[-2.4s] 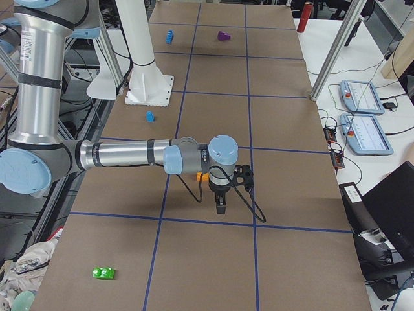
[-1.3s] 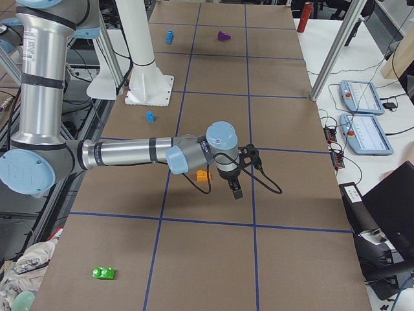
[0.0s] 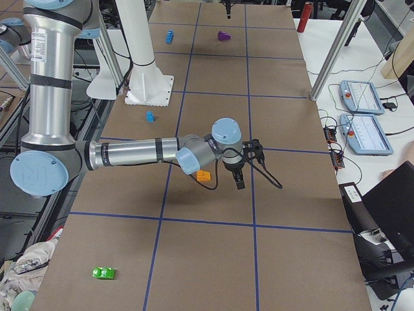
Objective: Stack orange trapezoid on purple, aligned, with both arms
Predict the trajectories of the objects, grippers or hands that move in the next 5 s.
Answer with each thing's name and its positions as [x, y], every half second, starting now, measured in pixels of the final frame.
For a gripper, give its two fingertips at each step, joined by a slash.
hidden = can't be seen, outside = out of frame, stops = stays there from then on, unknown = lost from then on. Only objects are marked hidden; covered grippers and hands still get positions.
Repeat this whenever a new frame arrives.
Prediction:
purple trapezoid block: [224, 36] [224, 36] [224, 36] [226, 38] [231, 41] [232, 50] [229, 66] [226, 81] [225, 89] stops
robot's left gripper: [228, 15]/[228, 20] [221, 29]/[222, 35] [219, 34]/[220, 39] [220, 38]/[220, 40] [224, 40]/[224, 42] [231, 50]/[231, 52] [229, 64]/[228, 67] [221, 83]/[221, 86] [220, 91]/[220, 94] stops

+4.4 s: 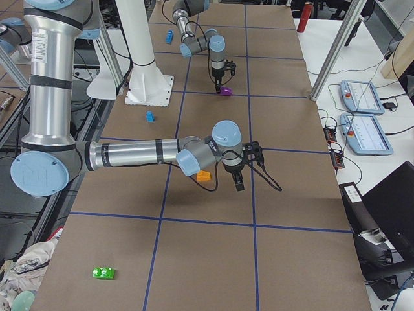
orange trapezoid block: [203, 176] [203, 176] [203, 176] [203, 176] [203, 176] [203, 176] [203, 176] [203, 176] [204, 174] [204, 170] [221, 142]
robot's left gripper: [220, 91]/[219, 95] [220, 91]/[219, 95] [220, 91]/[219, 95] [220, 86]/[220, 94] [220, 58]/[218, 66] [224, 41]/[220, 47] stops
robot's right gripper: [235, 168]/[240, 187] [235, 168]/[240, 187] [235, 168]/[240, 187] [234, 168]/[240, 188] [230, 162]/[234, 181] [216, 161]/[218, 179] [206, 165]/[208, 181] [203, 167]/[205, 180] [202, 170]/[203, 178] [202, 168]/[203, 174] [221, 144]/[222, 149]

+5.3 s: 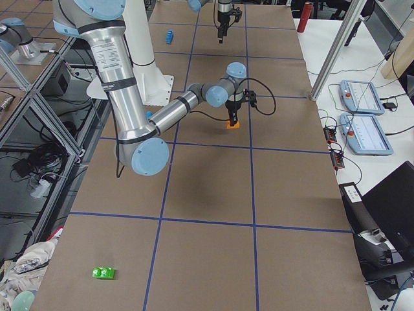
orange trapezoid block: [233, 124] [231, 97] [229, 79] [227, 82] [226, 84] [225, 85] [224, 85] [223, 85] [224, 84] [225, 84] [227, 83]
robot's left gripper: [225, 38]/[221, 45] [230, 29]/[225, 35] stops
robot's right gripper: [230, 122]/[231, 127] [232, 83]/[232, 87] [228, 76]/[228, 80] [226, 79]/[226, 83] [225, 82]/[225, 86] [224, 82]/[224, 86] [223, 83]/[223, 86] [222, 83]/[222, 86] [221, 83]/[221, 87] [221, 83]/[221, 87] [226, 81]/[226, 85]

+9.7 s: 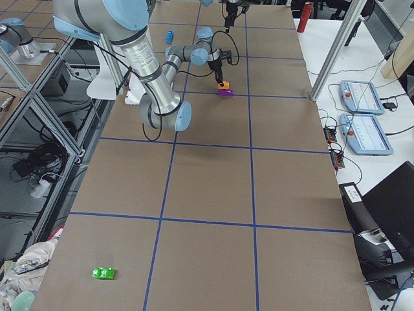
robot's left gripper: [231, 28]/[227, 34] [231, 28]/[227, 34] [231, 28]/[227, 34] [231, 28]/[227, 34] [232, 28]/[227, 34] [232, 28]/[227, 34] [231, 21]/[228, 27] [235, 9]/[232, 16] outside/[235, 3] outside outside
robot's right gripper: [222, 83]/[222, 86] [223, 84]/[223, 88] [222, 86]/[222, 89] [222, 86]/[222, 90] [222, 82]/[222, 90] [231, 79]/[231, 89] [250, 98]/[252, 110] [258, 137]/[266, 152] [248, 173]/[257, 191] [242, 186]/[247, 208] [242, 184]/[247, 205]

